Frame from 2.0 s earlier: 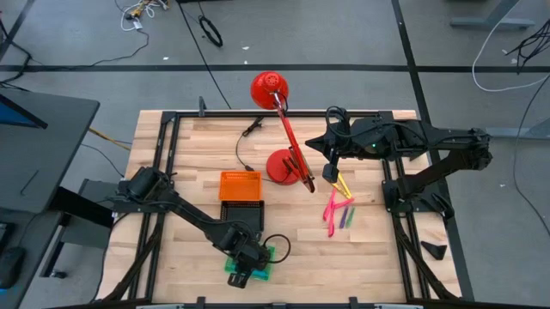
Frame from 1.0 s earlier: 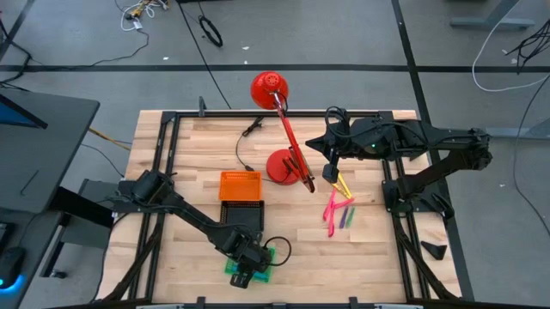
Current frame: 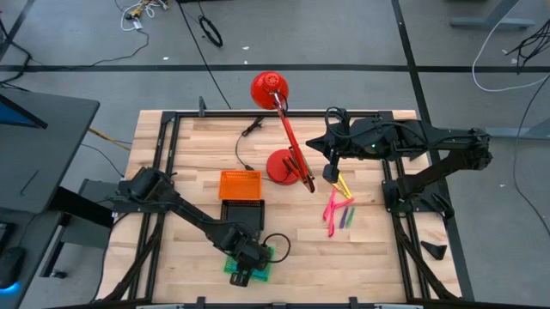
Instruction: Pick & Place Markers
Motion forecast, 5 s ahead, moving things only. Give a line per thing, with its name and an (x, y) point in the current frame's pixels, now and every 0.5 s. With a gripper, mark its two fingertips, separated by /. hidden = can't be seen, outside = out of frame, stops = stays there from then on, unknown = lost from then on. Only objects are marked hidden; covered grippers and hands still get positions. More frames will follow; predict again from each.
robot's left gripper: (253, 263)/(253, 265) (252, 265)/(252, 268) (248, 251)/(248, 253) (254, 234)/(253, 237) (259, 223)/(259, 225) (246, 211)/(246, 214) (249, 216)/(249, 218) (250, 222)/(250, 225) (248, 221)/(248, 229) (250, 211)/(250, 222) (257, 201)/(259, 212)
robot's right gripper: (306, 144)/(306, 143) (306, 144)/(306, 143) (307, 144)/(307, 143) (307, 144)/(307, 144) (308, 145)/(308, 144) (308, 145)/(308, 144) (308, 144)/(308, 144) (308, 144)/(308, 144) (308, 144)/(308, 144) (315, 167)/(316, 160) (349, 199)/(343, 181)

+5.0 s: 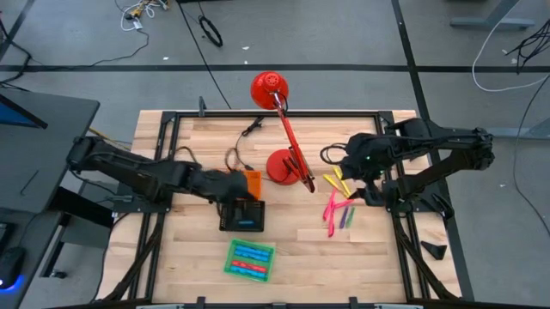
green marker: (351, 217) (351, 217) (351, 217) (351, 217) (351, 217) (351, 217) (351, 217) (351, 217) (346, 215) (343, 216) (333, 231)
robot's left gripper: (257, 201)/(259, 212) (266, 176)/(267, 188) (262, 173)/(261, 186) (262, 177)/(261, 190) (262, 178)/(261, 190) (262, 178)/(261, 190) (262, 177)/(261, 190) (262, 177)/(261, 190) (262, 180)/(260, 192) (262, 176)/(260, 189) (263, 170)/(261, 182)
robot's right gripper: (349, 199)/(343, 181) (367, 204)/(354, 187) (366, 201)/(352, 184) (366, 204)/(351, 191) (365, 211)/(352, 200) (364, 220)/(351, 208) (364, 223)/(351, 212) (359, 218)/(351, 211) (351, 213)/(351, 213) (351, 216)/(350, 215) (343, 232)/(343, 231)

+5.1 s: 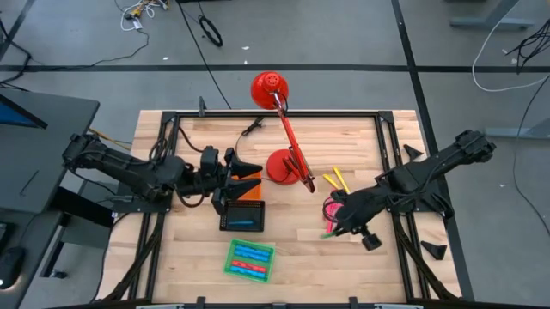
green marker: (331, 234) (304, 207) (287, 189) (282, 178) (270, 181) (263, 183) (263, 183) (253, 180) (241, 176) (234, 184) hidden
robot's left gripper: (263, 169)/(261, 181) (262, 172)/(260, 185) (263, 173)/(260, 187) (271, 174)/(270, 189) (274, 172)/(273, 188) (274, 180)/(273, 191) (273, 186)/(273, 189) (261, 183)/(261, 186) (247, 179)/(247, 182) (233, 190)/(233, 193) (235, 199)/(235, 202)
robot's right gripper: (336, 235)/(335, 233) (302, 215)/(302, 213) (288, 192)/(288, 191) (280, 186)/(280, 185) (269, 188)/(269, 187) (265, 192)/(265, 191) (265, 193)/(265, 190) (285, 194)/(283, 176) (294, 191)/(291, 171) stops

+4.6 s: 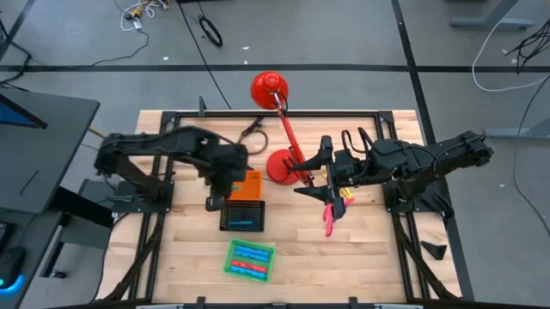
green marker: (233, 186) hidden hidden hidden hidden hidden hidden hidden (246, 215) stops
robot's left gripper: (230, 192)/(230, 194) (239, 201)/(239, 204) (239, 213)/(239, 216) (244, 219)/(244, 222) (243, 215)/(243, 223) (243, 212)/(242, 224) (268, 210)/(268, 223) (270, 197)/(271, 211) (265, 191)/(263, 207) stops
robot's right gripper: (294, 190)/(291, 170) (294, 190)/(291, 170) (294, 191)/(291, 170) (294, 191)/(291, 170) (294, 191)/(291, 171) (294, 192)/(291, 171) (295, 194)/(292, 174) (313, 210)/(308, 191) (326, 219)/(322, 201) (357, 216)/(350, 200) (362, 206)/(353, 192)

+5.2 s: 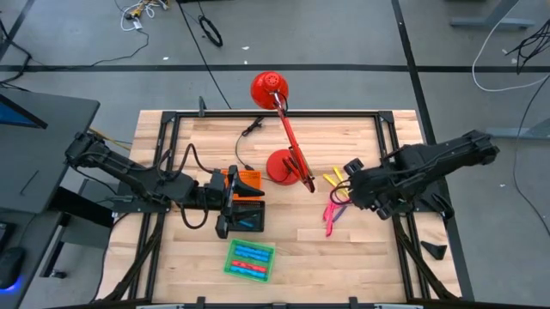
purple marker: (339, 214) (339, 214) (339, 214) (339, 214) (339, 214) (339, 214) (343, 211) (351, 203) (350, 195) (323, 176) (304, 160)
robot's left gripper: (265, 194)/(263, 210) (265, 195)/(263, 210) (265, 196)/(263, 212) (266, 194)/(264, 209) (266, 194)/(264, 209) (266, 194)/(264, 209) (266, 192)/(265, 207) (267, 192)/(265, 207) (267, 192)/(265, 207) (267, 192)/(265, 207) (268, 184)/(266, 199)
robot's right gripper: (360, 204)/(350, 191) (353, 211)/(344, 199) (354, 217)/(345, 207) (351, 217)/(341, 207) (350, 218)/(341, 209) (344, 212)/(341, 209) (348, 210)/(347, 209) (360, 203)/(359, 202) (365, 198)/(365, 197) (320, 182)/(320, 181) (303, 163)/(303, 162)

